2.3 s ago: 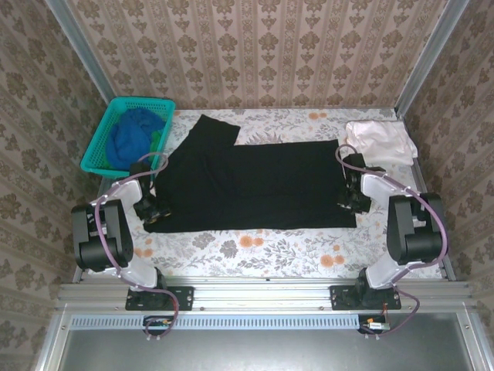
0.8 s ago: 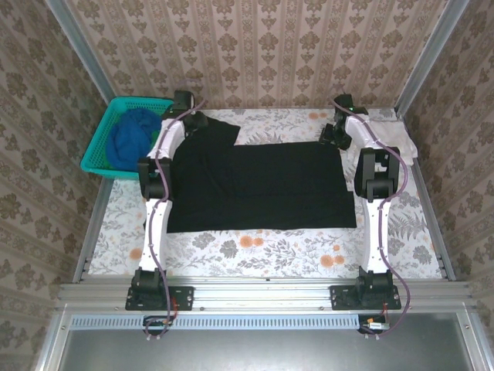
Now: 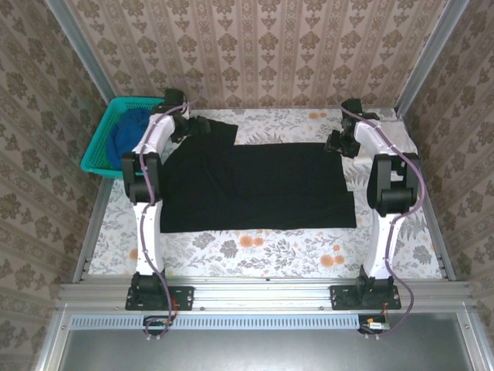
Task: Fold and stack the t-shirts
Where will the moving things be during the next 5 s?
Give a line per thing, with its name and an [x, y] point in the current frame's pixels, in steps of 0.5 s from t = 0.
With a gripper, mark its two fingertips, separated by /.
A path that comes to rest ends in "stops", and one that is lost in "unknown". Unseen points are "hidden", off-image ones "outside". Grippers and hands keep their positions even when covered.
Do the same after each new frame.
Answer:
black t-shirt: [247, 184] [247, 184] [249, 187] [247, 209] [247, 209] [247, 209] [247, 209] [247, 209] [247, 201] [254, 205] [254, 212]
robot's left gripper: [185, 136]/[205, 131] [183, 191]/[208, 185] [179, 216]/[203, 209] [174, 244]/[199, 235] [172, 140]/[195, 135] [188, 137]/[204, 133] [191, 136]/[200, 134] [194, 138]/[195, 138] [192, 112]/[193, 112] [179, 148]/[179, 148] [174, 189]/[174, 189]
robot's right gripper: [329, 150]/[342, 154] [288, 200]/[303, 200] [293, 213]/[309, 213] [297, 231]/[314, 231] [323, 168]/[341, 172] [327, 158]/[343, 162] [325, 156]/[339, 160] [330, 157]/[335, 159] [338, 150]/[338, 150] [349, 166]/[350, 167] [353, 185]/[353, 185]

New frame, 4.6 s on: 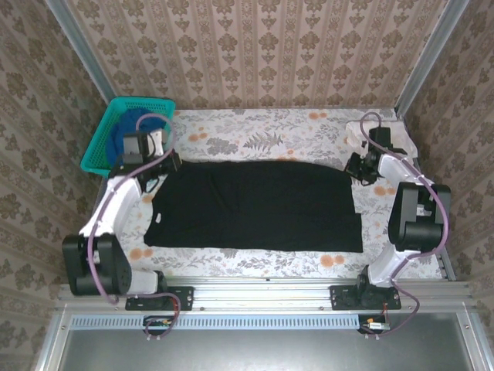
black t-shirt: [255, 206] [254, 213] [253, 217] [253, 219] [253, 220] [253, 220] [254, 219] [254, 218] [257, 216] stops
robot's left gripper: [178, 159]/[178, 158] [175, 195]/[175, 195] [174, 204]/[175, 204] [169, 197]/[169, 197] [172, 208]/[172, 208] [175, 213]/[175, 213] stops
robot's right gripper: [349, 172]/[350, 172] [353, 187]/[354, 187] [355, 194]/[356, 195] [358, 197]/[359, 197] [354, 205]/[360, 209] [351, 198]/[361, 204] [352, 193]/[360, 198] [356, 189]/[357, 190] [351, 180]/[359, 183] [349, 188]/[358, 192] [353, 189]/[355, 189]

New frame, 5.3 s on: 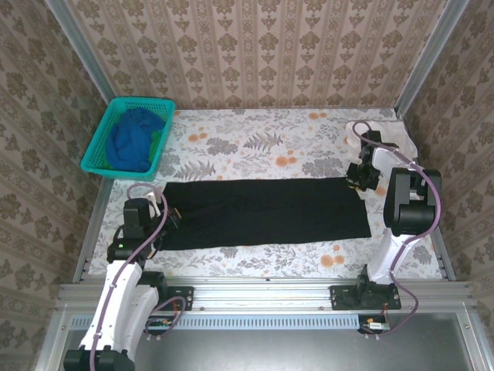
robot's left gripper: [176, 213]/[176, 213] [175, 213]/[176, 213] [175, 213]/[176, 213] [177, 202]/[177, 202] [175, 207]/[175, 207] [175, 208]/[176, 208] [175, 209]/[176, 209] [175, 209]/[176, 209] [176, 208]/[176, 208] [175, 208]/[175, 208] [173, 214]/[173, 214]
robot's right gripper: [353, 186]/[356, 188] [353, 186]/[356, 187] [356, 178]/[356, 178] [354, 169]/[355, 169] [348, 176]/[361, 180] [343, 193]/[354, 198] [349, 190]/[350, 191] [348, 186]/[359, 190] [345, 195]/[352, 198] [353, 191]/[354, 191] [362, 195]/[362, 195]

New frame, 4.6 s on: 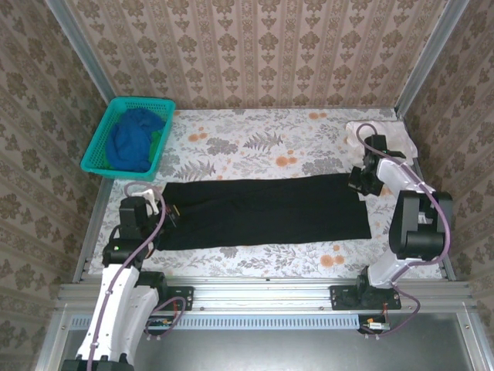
robot's left gripper: [174, 209]/[174, 209] [175, 216]/[175, 216] [184, 225]/[184, 224] [178, 237]/[191, 232] [178, 192]/[189, 187] [193, 182]/[199, 179] [193, 178]/[197, 176] [186, 167]/[193, 165] [191, 189]/[195, 187] stops
robot's right gripper: [357, 190]/[357, 190] [361, 196]/[362, 196] [357, 189]/[365, 192] [306, 186]/[317, 188] [226, 192]/[238, 188] [223, 211]/[232, 203] [233, 219]/[238, 209] [220, 218]/[228, 203] [213, 225]/[215, 218] [218, 241]/[220, 234] [212, 207]/[222, 194]

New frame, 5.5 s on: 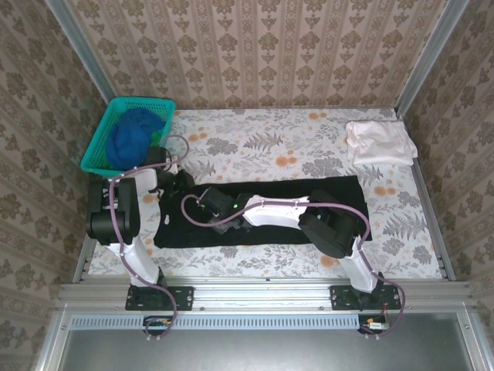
black t-shirt: [263, 214] [263, 214] [263, 214] [263, 214] [263, 214] [263, 214] [263, 212] [268, 200] [273, 189] [268, 193] [266, 199]
robot's left gripper: [190, 186]/[193, 184] [189, 186]/[192, 184] [189, 185]/[192, 184] [189, 185]/[191, 183] [189, 185]/[191, 184] [188, 184]/[191, 182] [197, 191]/[205, 190] [220, 169]/[225, 168] [226, 132]/[237, 130] [226, 153]/[236, 151] [249, 131]/[257, 129]
robot's right gripper: [217, 221]/[229, 206] [242, 230]/[253, 216] [215, 217]/[223, 207] [221, 219]/[222, 218] [235, 230]/[237, 227] [234, 231]/[242, 216] [266, 192]/[283, 186] [292, 201]/[313, 198] [292, 201]/[317, 201] [288, 210]/[311, 210] [253, 228]/[276, 227]

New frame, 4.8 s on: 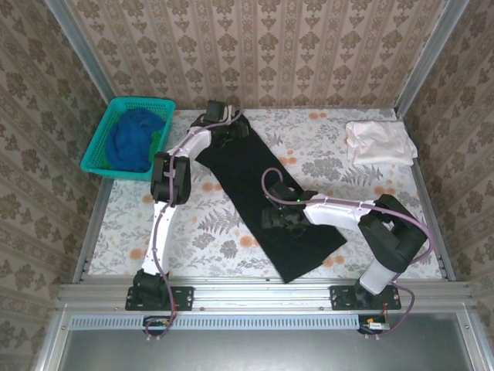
black t-shirt: [266, 196] [266, 203] [266, 203] [269, 201] [279, 196] [279, 196] [279, 196] [279, 196] [278, 187] [278, 170] [277, 164]
robot's left gripper: [237, 136]/[246, 133] [264, 134]/[274, 132] [205, 132]/[221, 129] [197, 199]/[213, 196] [211, 198]/[226, 197] [233, 248]/[248, 252] [242, 262]/[251, 264] [241, 270]/[245, 271] [252, 254]/[252, 254] [247, 188]/[248, 188] [247, 173]/[247, 173]
robot's right gripper: [268, 221]/[292, 221] [262, 207]/[284, 208] [264, 161]/[282, 159] [278, 145]/[296, 143] [290, 146]/[311, 146] [305, 233]/[328, 236] [308, 263]/[327, 266] [317, 270]/[325, 271] [307, 249]/[308, 249] [306, 190]/[306, 190] [302, 170]/[303, 170]

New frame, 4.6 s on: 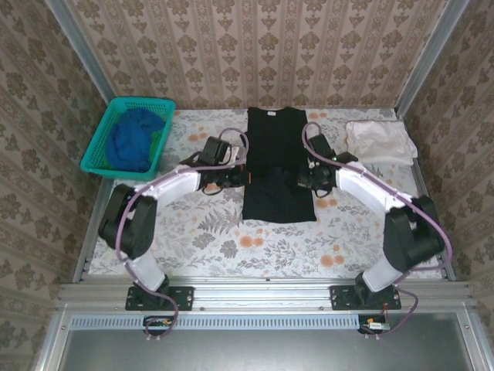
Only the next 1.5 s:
robot's left gripper: [249, 180]/[249, 180] [247, 171]/[247, 171] [239, 164]/[245, 162] [252, 165]/[256, 165]
robot's right gripper: [304, 182]/[305, 182] [304, 171]/[304, 171] [307, 164]/[317, 167] [296, 169]/[303, 171]

